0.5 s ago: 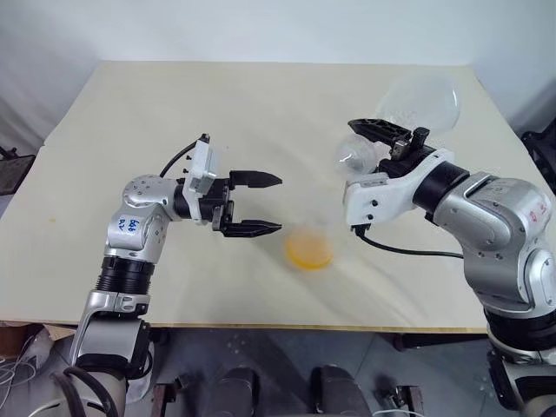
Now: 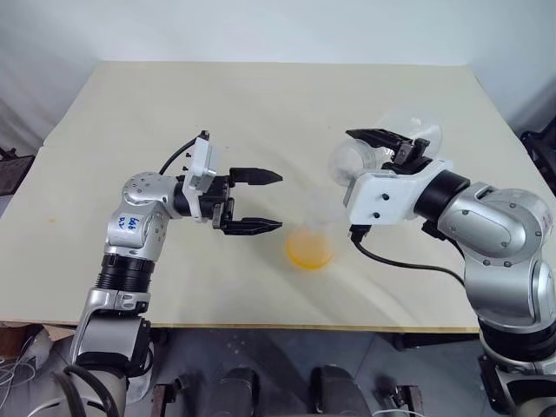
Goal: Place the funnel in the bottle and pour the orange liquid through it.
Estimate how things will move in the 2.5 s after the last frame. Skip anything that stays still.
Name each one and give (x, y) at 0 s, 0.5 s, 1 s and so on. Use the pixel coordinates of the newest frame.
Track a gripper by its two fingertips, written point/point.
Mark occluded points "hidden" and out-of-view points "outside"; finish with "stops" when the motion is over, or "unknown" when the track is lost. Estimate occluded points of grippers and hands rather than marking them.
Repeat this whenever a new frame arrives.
clear plastic conical flask: (393, 144) (420, 169) (436, 195) stops
left gripper: (283, 179)/(283, 224) (281, 179)/(281, 224) (273, 179)/(274, 223) (267, 177)/(269, 221) (247, 182)/(253, 223) (229, 193)/(236, 232)
right gripper: (346, 132)/(360, 169) (437, 133)/(399, 144) (470, 156)/(430, 162) (476, 166)/(430, 175) (486, 193)/(445, 214) (479, 208)/(446, 244)

